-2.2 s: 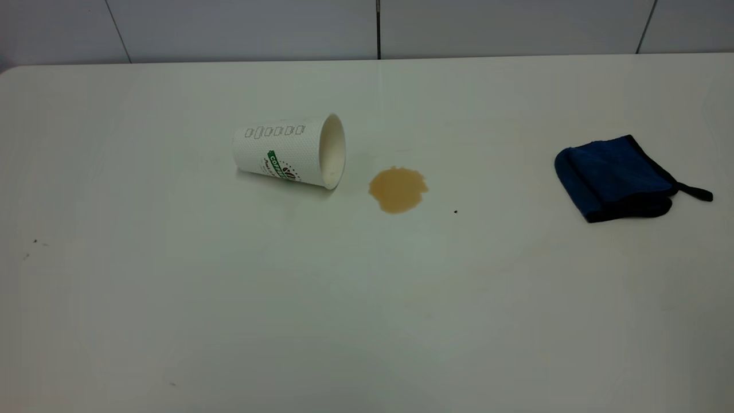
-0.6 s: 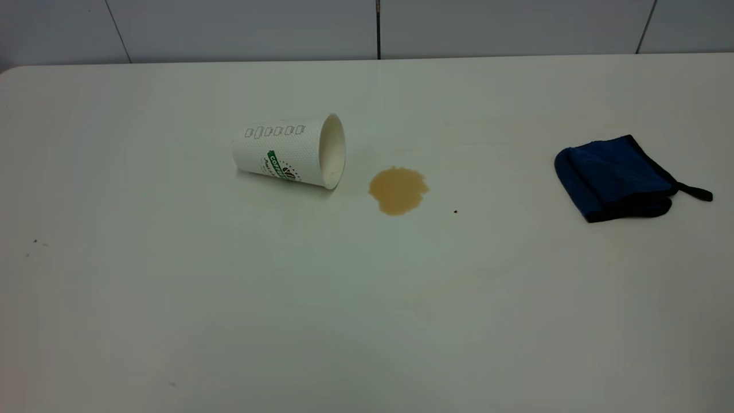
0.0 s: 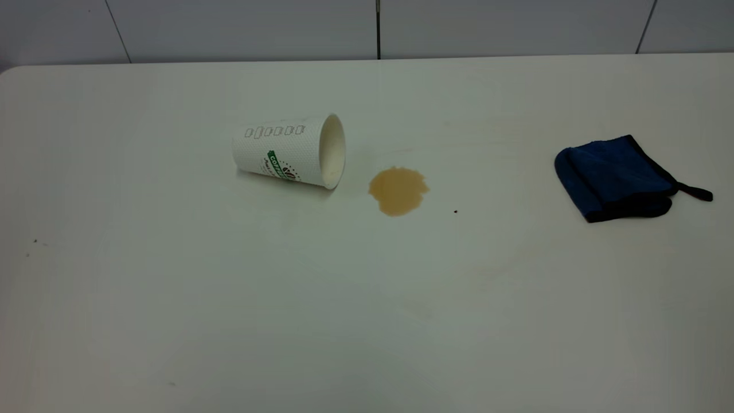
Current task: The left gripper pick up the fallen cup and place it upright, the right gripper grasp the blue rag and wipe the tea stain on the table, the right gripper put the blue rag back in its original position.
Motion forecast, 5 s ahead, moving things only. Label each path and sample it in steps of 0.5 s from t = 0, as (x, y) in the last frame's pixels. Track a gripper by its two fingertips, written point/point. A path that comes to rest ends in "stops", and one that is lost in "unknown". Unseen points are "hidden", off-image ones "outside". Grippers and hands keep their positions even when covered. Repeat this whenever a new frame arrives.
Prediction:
white paper cup: (291, 151) (291, 151) (291, 151) (291, 151) (291, 151) (291, 151) (287, 152) (279, 141) (273, 111) (268, 75) (259, 72)
robot's left gripper: outside outside outside/(112, 21) (229, 46)/(280, 82) (282, 98)/(324, 131) (299, 108)/(335, 141) (290, 103)/(323, 137) (278, 112)/(298, 135) (264, 76)/(264, 77) (279, 17)/(280, 17) (228, 46)/(229, 46)

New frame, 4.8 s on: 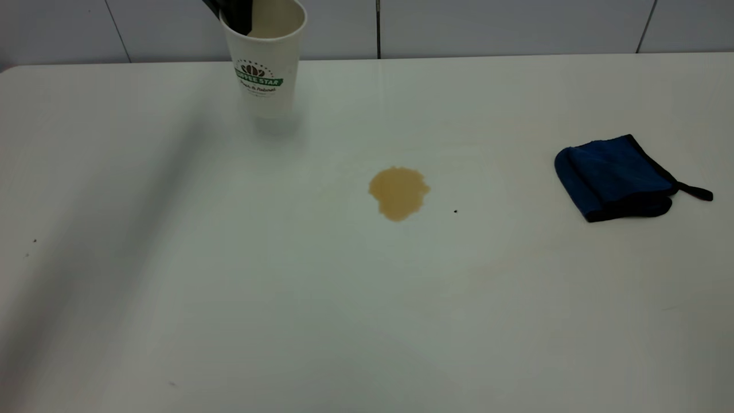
white paper cup: (265, 54) (255, 94) (263, 108) stops
robot's left gripper: (242, 30)/(242, 31) (233, 75)/(234, 76) (240, 88)/(248, 90) (217, 65)/(261, 72) outside outside outside outside outside outside outside

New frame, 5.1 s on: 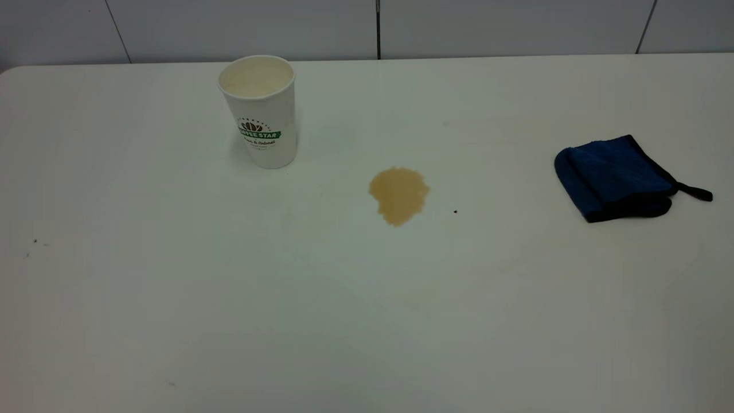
blue rag: (618, 179) (618, 179) (618, 179) (618, 179) (618, 179) (618, 179) (618, 179) (618, 179) (618, 179) (583, 188) (473, 208)
robot's right gripper: outside outside outside outside outside outside (631, 95)/(697, 91) (585, 145)/(639, 143) (597, 171)/(647, 171) (598, 175)/(602, 174) (456, 188)/(459, 187)

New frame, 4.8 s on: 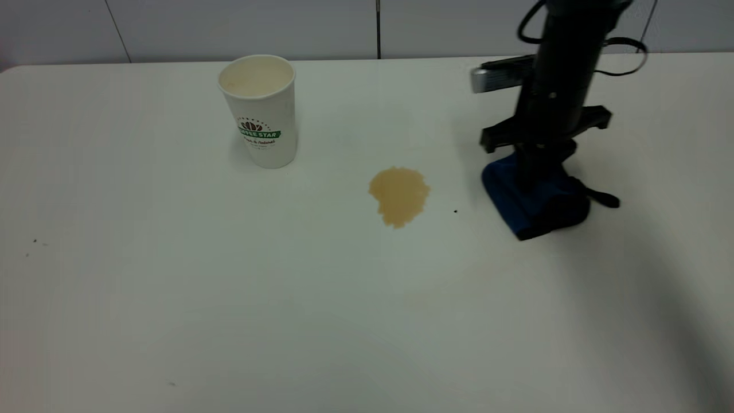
blue rag: (538, 196) (385, 223) (428, 189) (439, 180) (381, 210) (364, 206) (495, 175) (570, 166) (577, 165) stops
robot's right gripper: (523, 184)/(527, 183) (369, 208)/(372, 207) (368, 158)/(371, 156) (481, 153)/(485, 152) (332, 212)/(336, 211) (347, 188)/(351, 187) (505, 153)/(510, 153) (584, 124)/(618, 124) (561, 49)/(615, 52) outside outside

